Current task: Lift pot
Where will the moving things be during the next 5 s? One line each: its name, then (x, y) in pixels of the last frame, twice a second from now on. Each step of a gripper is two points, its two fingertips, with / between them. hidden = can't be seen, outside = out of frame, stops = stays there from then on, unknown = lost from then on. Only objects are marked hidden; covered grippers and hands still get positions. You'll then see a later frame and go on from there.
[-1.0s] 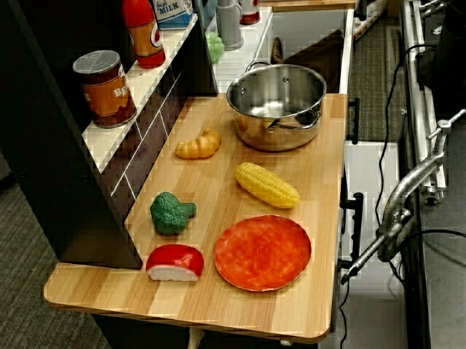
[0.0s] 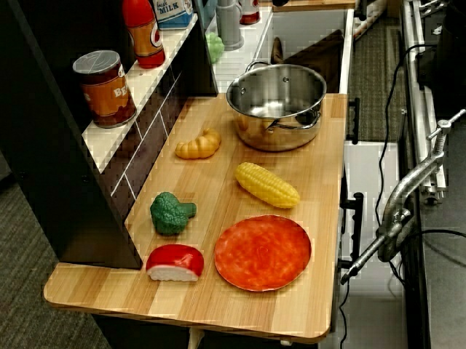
steel pot: (276, 107) (276, 107) (276, 107) (276, 107) (276, 107) (276, 107) (276, 107) (276, 107) (276, 107) (276, 107) (297, 107)
black robot gripper: outside outside (243, 11)/(291, 10) (242, 30)/(288, 28) (239, 61)/(284, 58) (237, 92)/(280, 88) (240, 109)/(283, 103) (247, 107)/(290, 100) (237, 116)/(279, 108) (226, 126)/(267, 115) (245, 122)/(275, 114)

